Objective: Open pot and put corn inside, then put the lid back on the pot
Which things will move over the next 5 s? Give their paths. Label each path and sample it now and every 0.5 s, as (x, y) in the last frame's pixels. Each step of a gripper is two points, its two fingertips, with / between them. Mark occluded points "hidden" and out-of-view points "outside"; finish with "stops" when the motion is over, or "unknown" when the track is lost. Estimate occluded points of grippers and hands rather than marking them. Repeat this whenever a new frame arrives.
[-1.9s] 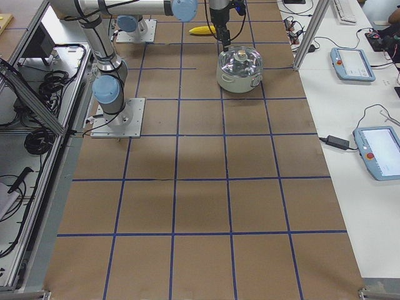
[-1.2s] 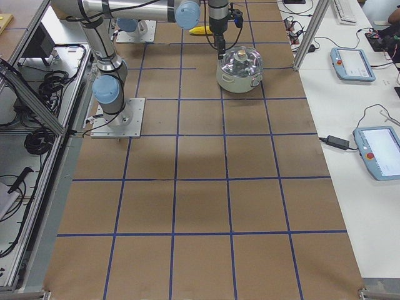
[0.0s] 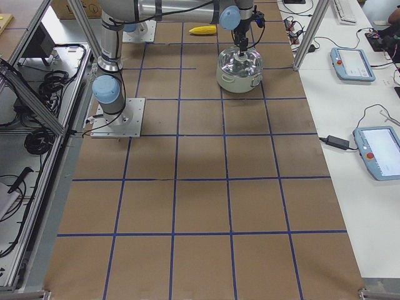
glass pot lid: (241, 61) (241, 61) (241, 61) (241, 61) (241, 61) (243, 56) (238, 54) (227, 55) (216, 59) (215, 60) (215, 62)
robot's left gripper: outside outside outside outside outside outside outside outside (209, 11)/(208, 19) (208, 24)/(208, 31) (208, 29)/(207, 33)
robot's right gripper: (237, 45)/(242, 56) (242, 46)/(247, 56) (241, 47)/(246, 57) (241, 49)/(245, 59) (242, 52)/(244, 58) (243, 48)/(246, 54) (244, 39)/(247, 45) (229, 43)/(232, 49) (217, 48)/(219, 54) stops

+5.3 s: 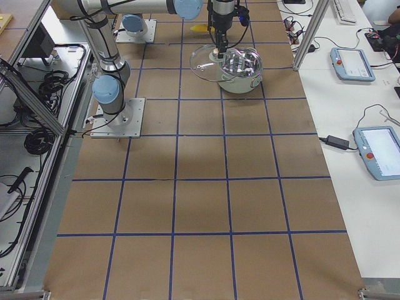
glass pot lid: (216, 62) (216, 65) (216, 68) (216, 70) (216, 69) (217, 68) (224, 65) (236, 58) (240, 58) stops
yellow corn cob: (204, 28) (217, 33) (229, 39) (239, 45) (240, 54) (240, 63) (241, 68) stops
robot's left gripper: (209, 27)/(209, 30) (220, 24)/(220, 27) (234, 29)/(235, 32) (244, 44)/(244, 47) (245, 52)/(246, 55) (246, 44)/(247, 53) (245, 22)/(246, 30) outside/(229, 5) outside outside outside
robot's right gripper: (219, 51)/(221, 58) (219, 55)/(221, 62) (218, 59)/(220, 65) (218, 60)/(220, 66) (217, 59)/(220, 66) (217, 59)/(220, 65) (228, 52)/(231, 58) (237, 48)/(241, 53) (241, 48)/(245, 53) stops

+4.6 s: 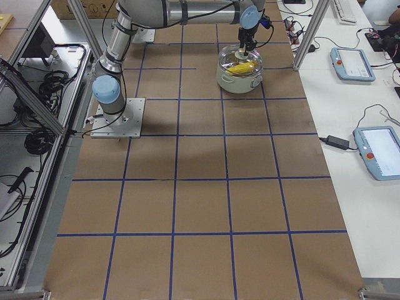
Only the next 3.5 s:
robot's right gripper: (241, 50)/(245, 55) (241, 51)/(245, 56) (242, 51)/(246, 56) (242, 50)/(246, 56) (242, 50)/(246, 55) (243, 49)/(248, 55) (242, 48)/(248, 55) (234, 41)/(242, 50)

